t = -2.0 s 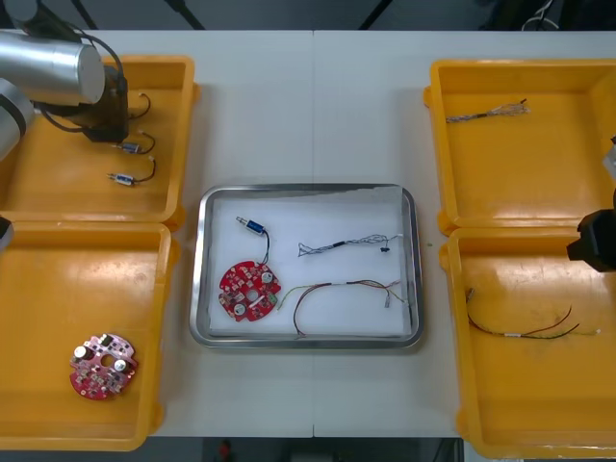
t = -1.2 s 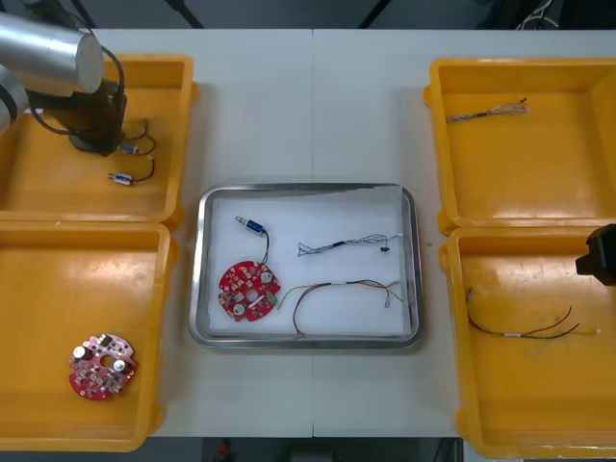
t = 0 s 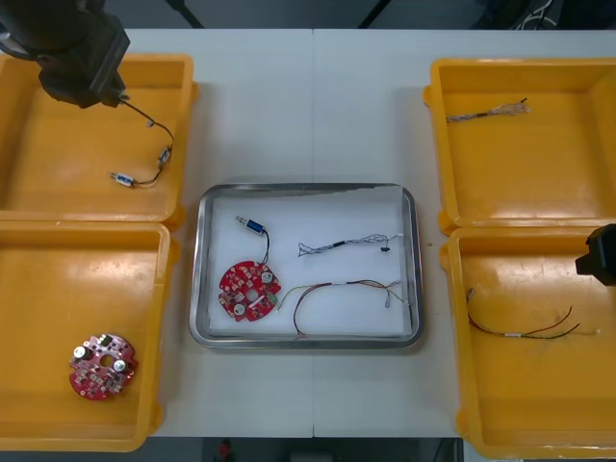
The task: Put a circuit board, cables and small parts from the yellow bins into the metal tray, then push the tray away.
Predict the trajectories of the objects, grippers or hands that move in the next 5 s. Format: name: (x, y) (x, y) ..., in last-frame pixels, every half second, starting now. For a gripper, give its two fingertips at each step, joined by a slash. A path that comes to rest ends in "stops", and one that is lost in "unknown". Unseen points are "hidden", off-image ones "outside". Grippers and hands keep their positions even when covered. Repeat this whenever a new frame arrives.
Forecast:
small silver motor with wire: (120, 100) (114, 99) (86, 98) (89, 123) (111, 147) (119, 154) (119, 154) (119, 154) (118, 162) (115, 166) (114, 150)
small silver motor with wire: (165, 150) (166, 144) (143, 138) (128, 135) stops
robot's left gripper: (120, 96)/(116, 106) (113, 94)/(107, 102) (85, 93)/(79, 101) (86, 117)/(81, 125) (110, 142)/(105, 149) (122, 146)/(112, 159) (124, 146)/(111, 162) (124, 147)/(111, 164) (122, 159)/(115, 167) (121, 160)/(115, 166) (114, 150)/(109, 157)

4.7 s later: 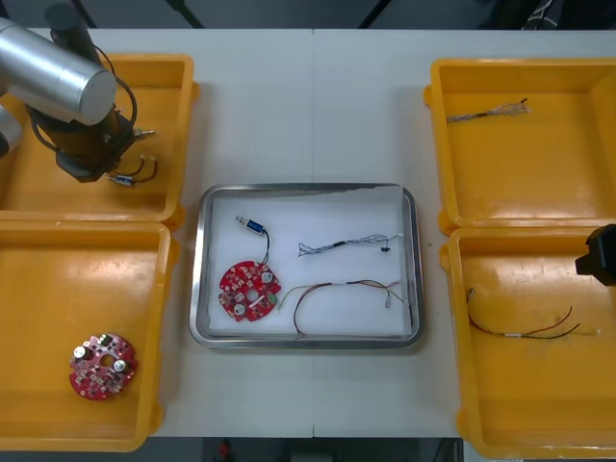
small silver motor with wire: (115, 167) (114, 140) (154, 127) (197, 148) (249, 203) (281, 219) (283, 232) (285, 226) stops
robot's left gripper: (117, 164)/(112, 169) (115, 140)/(109, 146) (152, 127)/(147, 135) (195, 143)/(190, 151) (250, 197)/(244, 204) (281, 216)/(275, 222) (281, 225)/(274, 233) (296, 210)/(275, 232) (218, 171)/(194, 196) (111, 175)/(73, 192) (48, 208)/(9, 215)
robot's right gripper: (578, 269)/outside (578, 269)/outside (578, 269)/outside (578, 269)/outside (578, 269)/outside (578, 270)/outside (578, 270)/outside (578, 270)/outside (568, 265)/(606, 266) (484, 261)/(516, 251) (411, 289)/(435, 266)

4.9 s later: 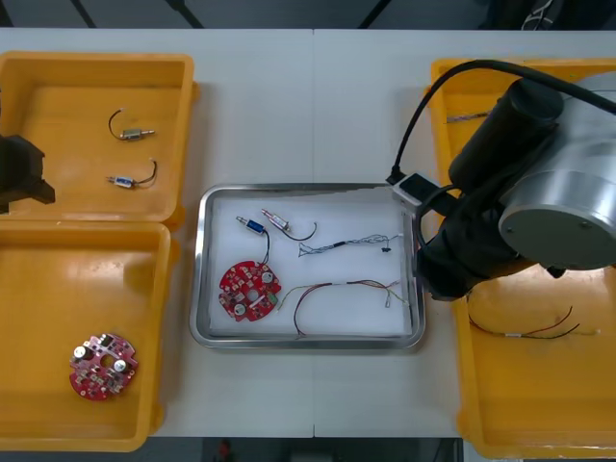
small silver motor with wire: (284, 225) (284, 225) (284, 225) (284, 225) (284, 225) (284, 226) (284, 210) (283, 182) (289, 139) (292, 95) (290, 68)
metal tray with white liner: (306, 266) (306, 266) (306, 266) (306, 266) (306, 266) (306, 267) (305, 249) (304, 218) (309, 172) (309, 124) (308, 93)
round red circuit board: (249, 291) (249, 291) (249, 291) (249, 291) (249, 291) (249, 291) (248, 272) (248, 240) (254, 193) (257, 145) (256, 113)
small blue motor with wire: (256, 231) (256, 231) (256, 231) (256, 231) (256, 231) (256, 232) (256, 215) (257, 187) (263, 144) (266, 100) (265, 71)
twisted grey cable: (347, 244) hidden hidden hidden (347, 244) (347, 246) (347, 229) (345, 199) (347, 156) (347, 112) (344, 83)
red, black and yellow cable: (338, 294) (338, 294) hidden hidden (338, 294) (338, 295) (337, 276) (335, 244) (338, 197) (337, 149) (335, 117)
robot's left gripper: (53, 198)/(13, 207) (42, 240)/(5, 248) (39, 236)/(1, 244) (39, 233)/(1, 241) stops
robot's right gripper: (425, 282)/(450, 260) (366, 322)/(377, 289) (349, 344)/(349, 309) (323, 357)/(322, 323) (315, 360)/(315, 326) (311, 353)/(311, 342) (309, 341)/(309, 330) (306, 295)/(306, 285) (313, 240)/(314, 232) (309, 189)/(309, 182) (306, 151)/(307, 144)

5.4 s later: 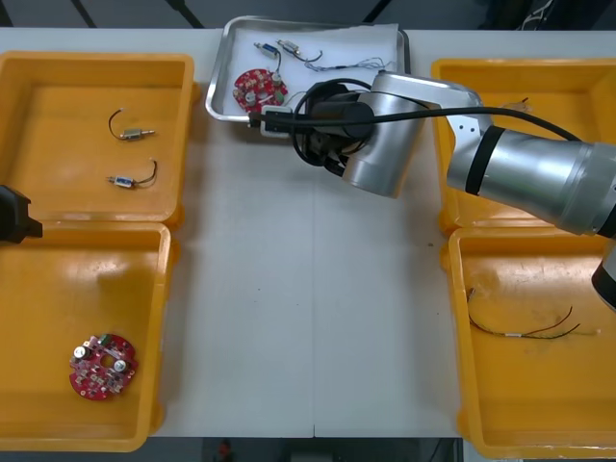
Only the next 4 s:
robot's right gripper: (307, 127)/(307, 121) (312, 137)/(315, 109) (325, 147)/(332, 117) (383, 134)/(403, 110) (494, 145)/(529, 134) (574, 196)/(613, 198) (580, 231)/outside (581, 237)/outside (581, 237)/outside

